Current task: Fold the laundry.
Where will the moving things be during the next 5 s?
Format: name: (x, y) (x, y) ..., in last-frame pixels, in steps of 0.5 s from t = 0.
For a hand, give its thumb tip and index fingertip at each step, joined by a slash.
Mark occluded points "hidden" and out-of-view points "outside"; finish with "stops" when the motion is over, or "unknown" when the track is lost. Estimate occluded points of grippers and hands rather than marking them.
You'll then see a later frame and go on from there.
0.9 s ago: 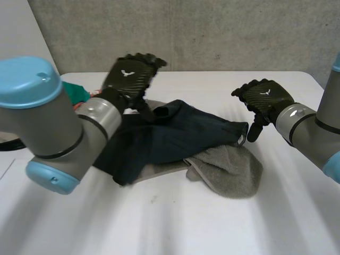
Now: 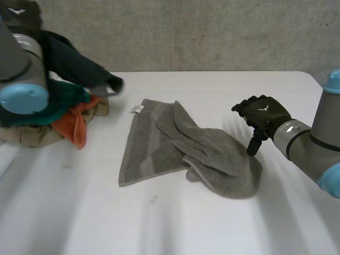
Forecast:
dark green garment: (53, 77) (34, 107) (33, 109) stops
grey towel: (187, 149) (187, 149) (187, 149) (190, 148) (190, 144) (182, 140) (176, 129) (191, 146) (197, 155) (187, 150) (180, 62)
left black-gloved robot hand: (42, 40)/(40, 27) (97, 115)/(109, 71) (139, 180)/(153, 149) (135, 160)/(146, 137) (119, 121)/(127, 105) (117, 100)/(125, 85) (110, 93)/(117, 78) (98, 119)/(105, 105) (97, 128)/(104, 114) (98, 127)/(105, 114) outside
right black-gloved robot hand: (251, 154)/(233, 109) (255, 173)/(230, 128) (245, 206)/(216, 161) (243, 186)/(227, 163) (265, 128)/(257, 117) (257, 166)/(251, 141) (266, 155)/(261, 136) (257, 140)/(242, 106) (264, 180)/(248, 144) (266, 172)/(257, 152) outside

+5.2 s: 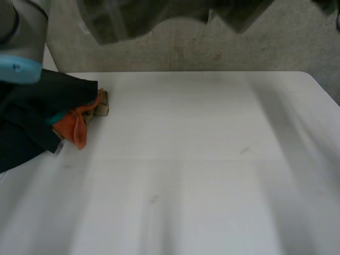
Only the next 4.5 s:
grey towel: (178, 5) (195, 132) (193, 150) (191, 169) (192, 170) (195, 166) (197, 163) (199, 158) (200, 154) (202, 149)
left black-gloved robot hand: outside (104, 125)/(110, 113) (92, 150)/(100, 138) (80, 175)/(89, 163) (79, 182)/(90, 169) (82, 185)/(94, 171) (85, 188)/(98, 173) (93, 166)/(106, 146) (103, 137)/(115, 111) (112, 108)/(124, 76)
right black-gloved robot hand: outside (269, 161)/(257, 137) (291, 182)/(278, 164) (313, 203)/(299, 191) (321, 203)/(306, 193) (325, 197)/(311, 189) (330, 191)/(316, 185) (318, 170)/(305, 156) (302, 145)/(291, 120) (287, 120)/(277, 85)

